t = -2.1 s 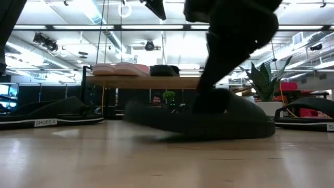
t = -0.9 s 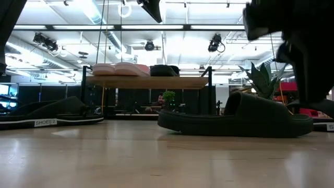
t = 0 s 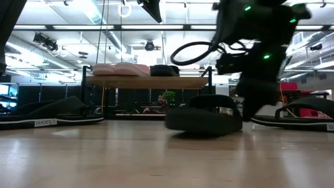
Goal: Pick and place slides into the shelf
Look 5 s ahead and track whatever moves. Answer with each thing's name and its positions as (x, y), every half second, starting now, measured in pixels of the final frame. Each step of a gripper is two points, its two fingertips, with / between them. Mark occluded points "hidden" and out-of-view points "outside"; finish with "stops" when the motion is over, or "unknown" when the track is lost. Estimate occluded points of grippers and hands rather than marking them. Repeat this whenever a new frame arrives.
black slide sandal: (205, 116) (210, 116) (210, 116) (210, 116) (210, 116) (218, 116) (211, 115) (211, 116) (208, 115) (204, 114) (203, 80)
robot's right gripper: (244, 119)/(244, 119) (239, 88)/(239, 88) (225, 76)/(225, 76) (217, 84)/(216, 84) (217, 100)/(217, 98) (213, 99)/(214, 96) (210, 101)/(210, 99) (206, 101)/(206, 96) (201, 108)/(201, 103) (196, 106)/(196, 102) (190, 99)/(190, 98)

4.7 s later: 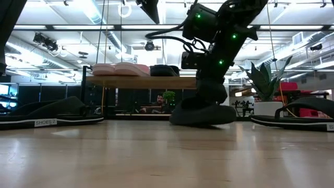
black slide sandal: (201, 112) (204, 58) (201, 34) (192, 55) (192, 68) (191, 68) (191, 69) stops
robot's left gripper: (158, 23)/(158, 23) (158, 23)/(158, 23) (149, 6)/(149, 6) (143, 2)/(143, 2) (143, 4)/(143, 4) stops
robot's right gripper: (196, 105)/(196, 104) (186, 74)/(186, 74) (201, 22)/(201, 22) (192, 52)/(192, 51) (194, 65)/(194, 65) (194, 65)/(194, 65) (189, 68)/(191, 65) (187, 51)/(190, 50) (182, 59)/(182, 59) (181, 71)/(181, 71) (182, 79)/(182, 79)

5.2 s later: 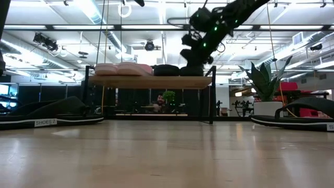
black flip-flop with white stripe: (48, 115) (48, 115) (48, 115) (48, 115) (48, 115) (49, 115) (68, 112) (104, 107) (100, 114) stops
robot's left gripper: (143, 6)/(143, 6) (128, 12)/(129, 11) (77, 53)/(77, 53) (47, 91)/(47, 92) (55, 97)/(56, 102) (56, 110)/(59, 114) (95, 103)/(96, 104) (121, 93)/(121, 93) (119, 98)/(122, 100) (111, 103)/(115, 104) (83, 104)/(83, 104)
robot's right gripper: (183, 74)/(183, 74) (197, 52)/(197, 53) (222, 56)/(222, 56) (225, 39)/(225, 40) (217, 41)/(217, 41) (216, 44)/(216, 45) stops

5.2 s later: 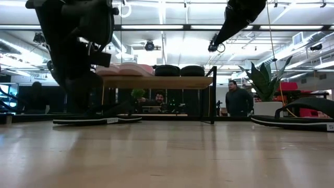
black flip-flop with white stripe: (99, 116) (99, 116) (105, 116) (111, 115) (117, 115) (123, 115) stops
robot's left gripper: (82, 107)/(82, 107) (75, 117)/(75, 117) (82, 119)/(82, 120) (100, 119)/(101, 119) (107, 117)/(107, 117) (121, 103)/(123, 103) (134, 59)/(135, 59) (136, 56)/(136, 56) (136, 56)/(137, 56) (137, 55)/(138, 55) (136, 49)/(136, 49)
robot's right gripper: (215, 44)/(215, 44) (215, 44)/(215, 44) (215, 44)/(215, 44) (215, 44)/(215, 44) (215, 44)/(215, 44) (216, 45)/(216, 45) (300, 68)/(300, 69) outside outside outside outside

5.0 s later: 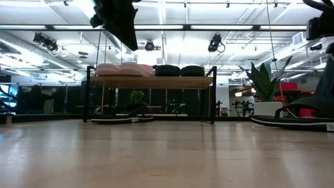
black flip-flop with white stripe: (310, 117) (309, 117) (305, 118) (301, 116) (299, 118) (296, 119) (295, 120) (292, 121) (285, 121) (277, 121) (276, 121)
robot's right gripper: outside outside/(333, 105) (325, 111)/(324, 110) (283, 87)/(283, 87) (261, 38)/(261, 39) (307, 84)/(301, 86) (285, 109)/(284, 107) (263, 109)/(264, 107) (252, 107)/(255, 106) (265, 115)/(265, 114) (283, 85)/(282, 84)

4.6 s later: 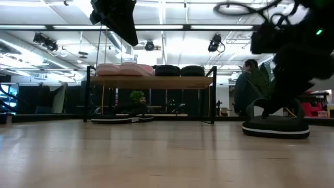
black flip-flop with white stripe: (276, 121) (276, 121) (276, 121) (291, 121) (265, 90) (204, 87) (191, 96) (191, 106) (191, 116) (195, 121) (195, 121)
robot's left gripper: (136, 44)/(137, 44) (137, 44)/(137, 44) (137, 43)/(138, 43) (137, 43)/(137, 42) (130, 22)/(130, 22) outside outside outside outside (107, 1)/outside outside
robot's right gripper: (269, 112)/(269, 112) (284, 84)/(283, 82) (282, 97)/(284, 90) (287, 106)/(288, 102) (247, 86)/(247, 86) (189, 62)/(190, 62) (183, 99)/(183, 99) (175, 101)/(178, 101) (173, 100)/(178, 100) (198, 72)/(199, 73) (228, 101)/(228, 101)

